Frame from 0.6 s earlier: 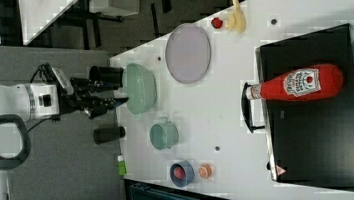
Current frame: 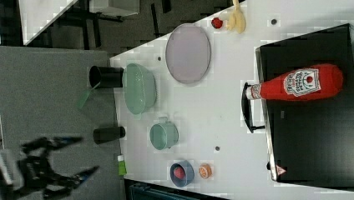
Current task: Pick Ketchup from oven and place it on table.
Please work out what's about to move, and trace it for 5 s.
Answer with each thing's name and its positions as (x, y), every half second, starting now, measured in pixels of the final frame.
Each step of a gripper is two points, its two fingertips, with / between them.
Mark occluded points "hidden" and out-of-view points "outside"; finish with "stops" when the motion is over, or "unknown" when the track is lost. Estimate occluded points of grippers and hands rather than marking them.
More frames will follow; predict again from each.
red plush ketchup bottle: (299, 84) (299, 84) (299, 84) (299, 85) (303, 96) (308, 96) (309, 93) (246, 92) (183, 90) (141, 91) (180, 99)
black robot gripper: (83, 139)/(99, 167) (151, 119)/(165, 153) (220, 100)/(230, 140) (281, 82)/(288, 126) (289, 83)/(291, 116) (293, 81)/(294, 109) (290, 78)/(292, 105) (231, 82)/(235, 105) (171, 86)/(179, 106) (131, 91)/(141, 107) (170, 98)/(178, 112)

